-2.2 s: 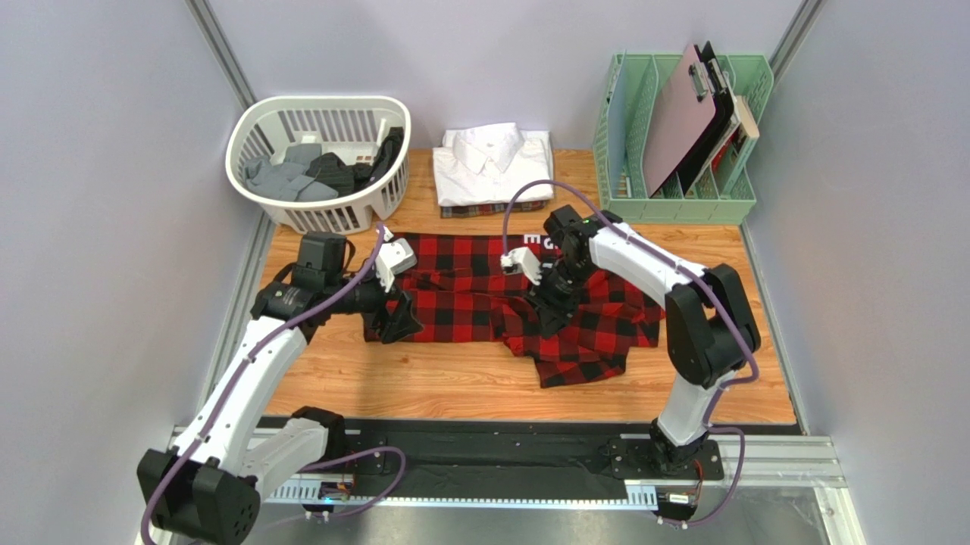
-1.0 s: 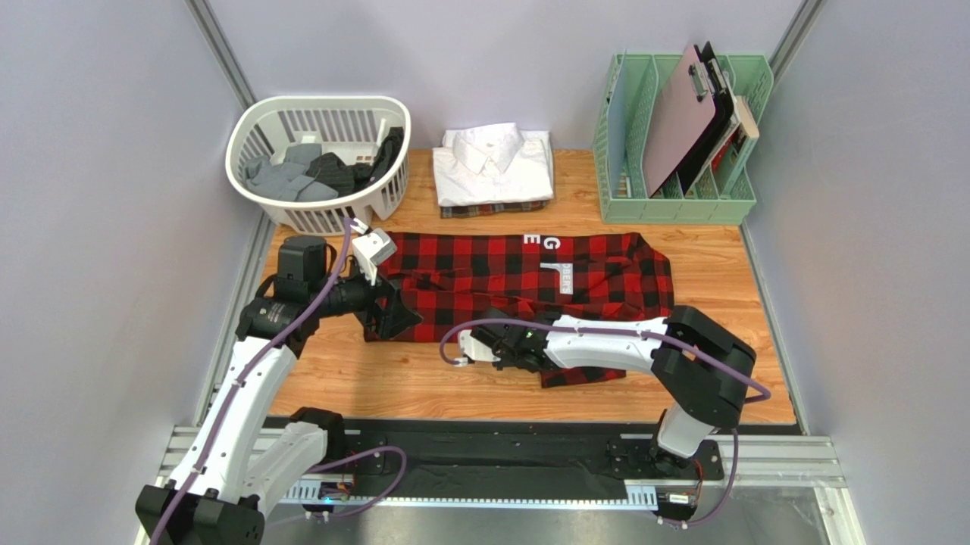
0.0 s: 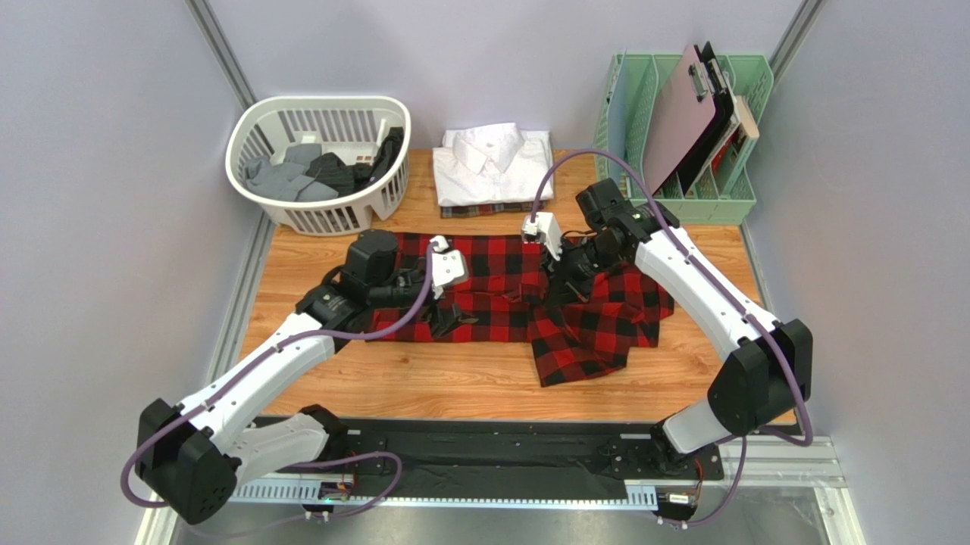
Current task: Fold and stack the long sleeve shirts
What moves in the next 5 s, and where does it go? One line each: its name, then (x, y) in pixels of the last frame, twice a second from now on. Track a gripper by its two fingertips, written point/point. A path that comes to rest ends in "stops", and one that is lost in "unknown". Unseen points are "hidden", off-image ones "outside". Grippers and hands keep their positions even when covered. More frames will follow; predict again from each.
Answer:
red and black plaid shirt: (523, 297) (522, 294) (521, 285) (524, 268) (519, 285) (515, 288) (515, 288) (515, 288) (516, 288) (517, 288) (507, 300)
robot's left gripper: (467, 274)/(478, 317) (514, 278)/(517, 314) (531, 207)/(531, 207) (535, 115)/(535, 115) (520, 195)/(520, 195) (457, 277)/(457, 277) (433, 260)/(433, 260) (413, 257)/(408, 268) (406, 241)/(402, 267) (418, 285)/(420, 301) (408, 302)/(410, 318)
robot's right gripper: (548, 305)/(548, 305) (544, 312)/(544, 312) (578, 258)/(590, 242) (625, 254)/(643, 247) (615, 305)/(626, 303) (627, 323)/(633, 323) (633, 330)/(639, 331) (634, 330)/(640, 331) (626, 306)/(634, 305) (612, 305)/(619, 303) (619, 325)/(626, 323)

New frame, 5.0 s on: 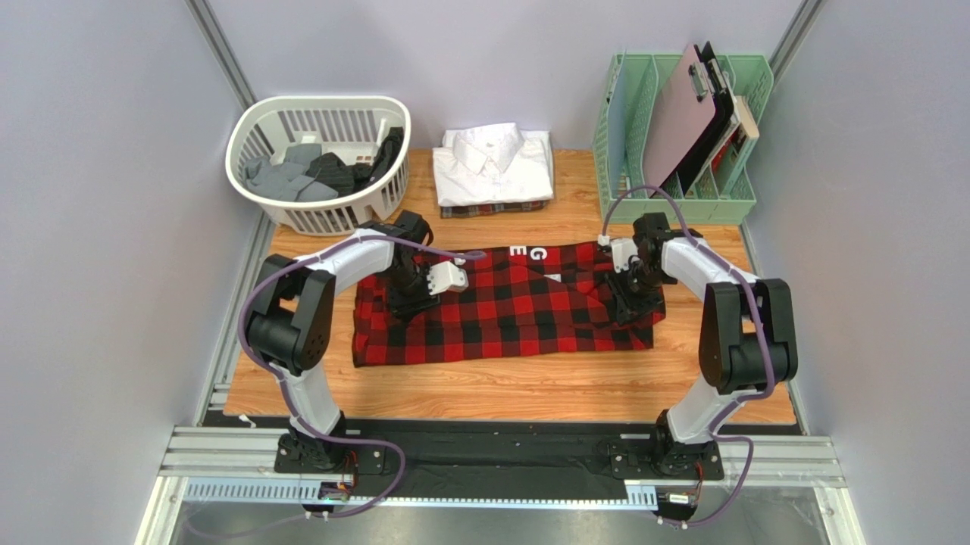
red and black plaid shirt: (506, 301) (508, 310) (497, 315) (466, 324) (484, 327) (494, 344) (508, 358) (508, 349) (508, 348) (514, 343) (525, 334)
robot's left gripper: (407, 306)/(410, 322) (414, 314)/(419, 329) (398, 327)/(400, 337) (379, 356)/(380, 363) (422, 376)/(422, 381) (459, 401)/(458, 405) (497, 417)/(494, 428) (463, 367)/(458, 389) (456, 325)/(457, 366) (432, 300)/(448, 343) (444, 365)/(434, 404)
robot's right gripper: (619, 324)/(626, 322) (579, 315)/(586, 311) (570, 325)/(576, 320) (537, 299)/(542, 293) (560, 288)/(565, 282) (562, 289)/(567, 283) (564, 297)/(570, 291) (567, 275)/(572, 267) (567, 271)/(575, 258) (549, 346)/(554, 335) (576, 318)/(584, 300)

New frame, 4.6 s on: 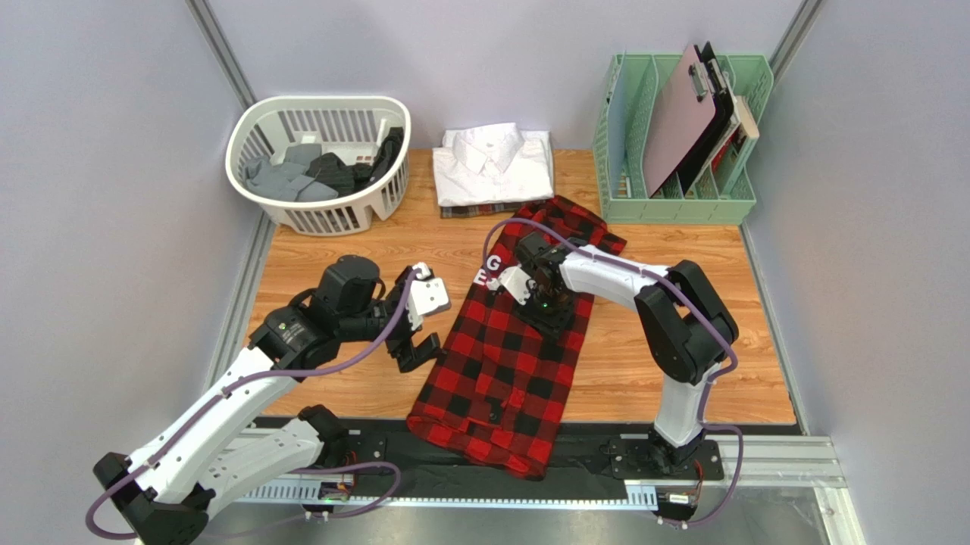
red and black plaid shirt: (515, 342) (527, 333) (537, 325) (538, 325) (538, 326) (535, 330) (538, 316) (541, 298) (528, 316) (523, 332) (523, 332)
robot's left gripper: (433, 308)/(446, 350) (449, 370)/(437, 409) (466, 405)/(446, 435) (472, 404)/(451, 430) (470, 421)/(470, 421) (462, 429)/(462, 429) (495, 346)/(495, 346) (501, 307)/(501, 307) (475, 358)/(475, 358) (469, 348)/(466, 368) (469, 348)/(473, 370)
robot's right gripper: (552, 341)/(558, 331) (579, 326)/(588, 302) (592, 429)/(579, 395) (605, 456)/(584, 435) (582, 439)/(582, 439) (569, 432)/(569, 432) (582, 360)/(582, 360) (586, 327)/(586, 327) (571, 359)/(571, 356) (580, 361)/(582, 333) (574, 367)/(583, 352)

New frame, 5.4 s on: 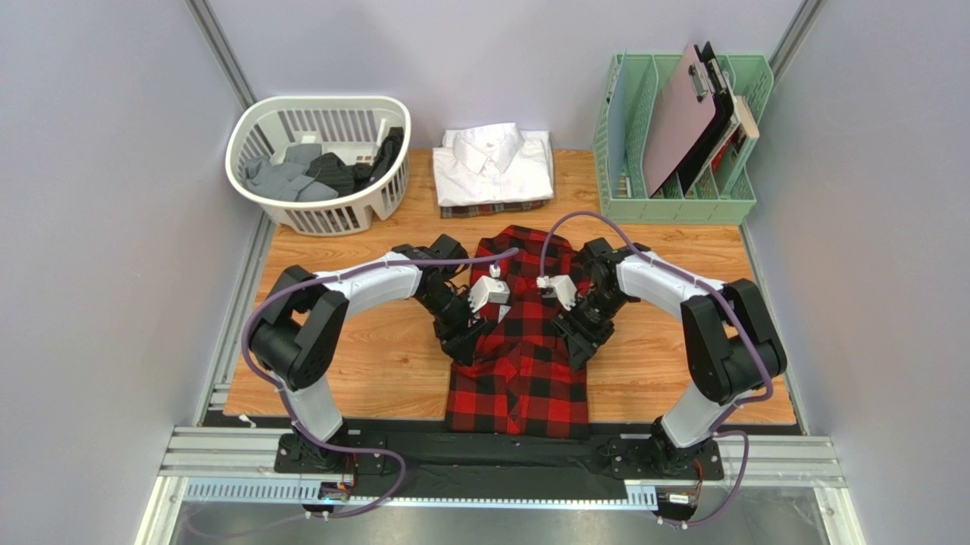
red and black plaid shirt: (523, 332) (523, 332) (523, 330) (521, 321) (521, 321) (516, 317) (501, 308) stops
robot's left gripper: (466, 345)/(472, 364) (466, 357)/(467, 362) (468, 344)/(468, 344) (467, 322)/(467, 322) (455, 313)/(461, 321) (492, 292)/(499, 296) (457, 291)/(463, 291) (449, 288)/(462, 289) (464, 368)/(478, 363) (462, 373)/(475, 366) (479, 329)/(488, 342)
robot's right gripper: (573, 368)/(583, 358) (577, 362)/(577, 362) (582, 352)/(582, 352) (582, 326)/(582, 326) (574, 325)/(589, 315) (555, 314)/(569, 311) (529, 295)/(544, 292) (527, 295)/(543, 292) (504, 362)/(518, 364) (508, 374)/(519, 378) (518, 322)/(526, 324)

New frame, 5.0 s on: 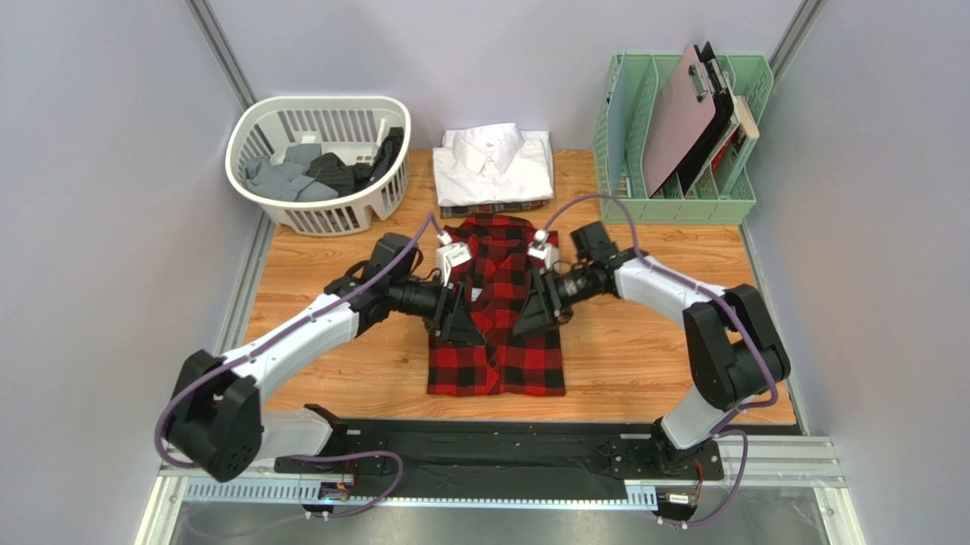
red and black plaid shirt: (496, 307) (496, 307) (494, 315) (494, 315) (494, 315) (498, 312) (497, 311) (497, 310) (497, 310) (497, 314) (499, 343)
robot's left gripper: (476, 334)/(486, 344) (502, 360)/(502, 381) (497, 383)/(494, 402) (474, 335)/(479, 361) (454, 346)/(465, 349) (467, 355)/(475, 359) (469, 391)/(484, 381) (471, 317)/(480, 341) (473, 384)/(468, 413) (484, 392)/(480, 406) (483, 418)/(483, 418)
robot's right gripper: (514, 332)/(522, 334) (524, 285)/(532, 285) (532, 278)/(541, 277) (533, 289)/(547, 286) (533, 335)/(543, 335) (524, 342)/(536, 342) (510, 384)/(529, 394) (509, 329)/(516, 327) (498, 321)/(503, 319) (499, 324)/(503, 322) (499, 359)/(502, 357)

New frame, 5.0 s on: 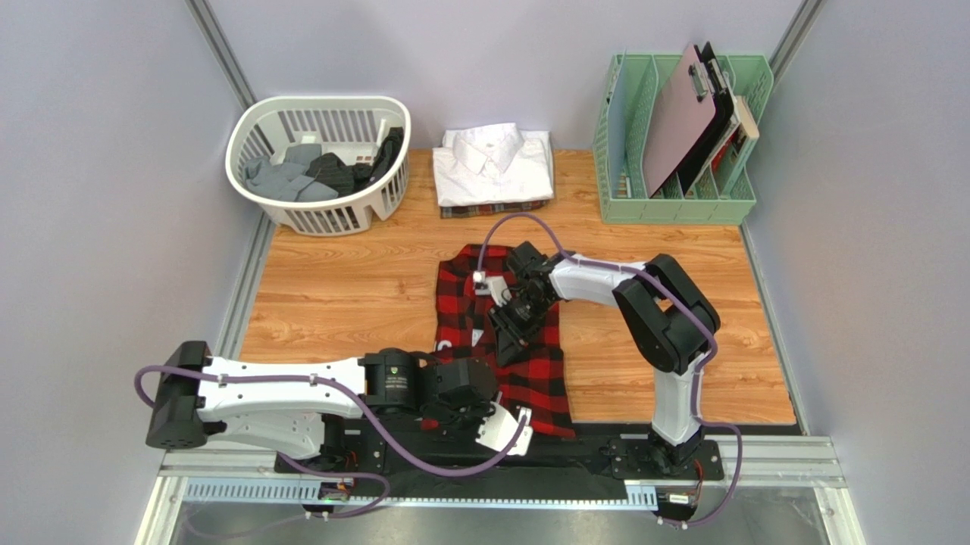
red and black plaid shirt: (499, 344) (500, 335) (499, 333) (495, 336) (494, 380) (496, 378) (496, 372) (499, 356) (503, 350) (505, 339) (505, 336)
robot's left gripper: (484, 419)/(484, 419) (487, 356)/(487, 356) (489, 343)/(489, 343) (485, 345)/(485, 345) (482, 377)/(482, 377) (480, 372)/(480, 372) (489, 347)/(489, 347) (497, 316)/(497, 316) (503, 304)/(503, 304) (505, 290)/(505, 290) (505, 293)/(505, 293)
robot's right gripper: (500, 364)/(502, 362) (507, 384)/(509, 382) (514, 300)/(519, 297) (506, 314)/(511, 313) (512, 356)/(518, 354) (518, 298)/(525, 295) (518, 308)/(523, 306) (519, 307)/(524, 305) (520, 307)/(525, 305) (520, 306)/(525, 304) (517, 299)/(522, 297)

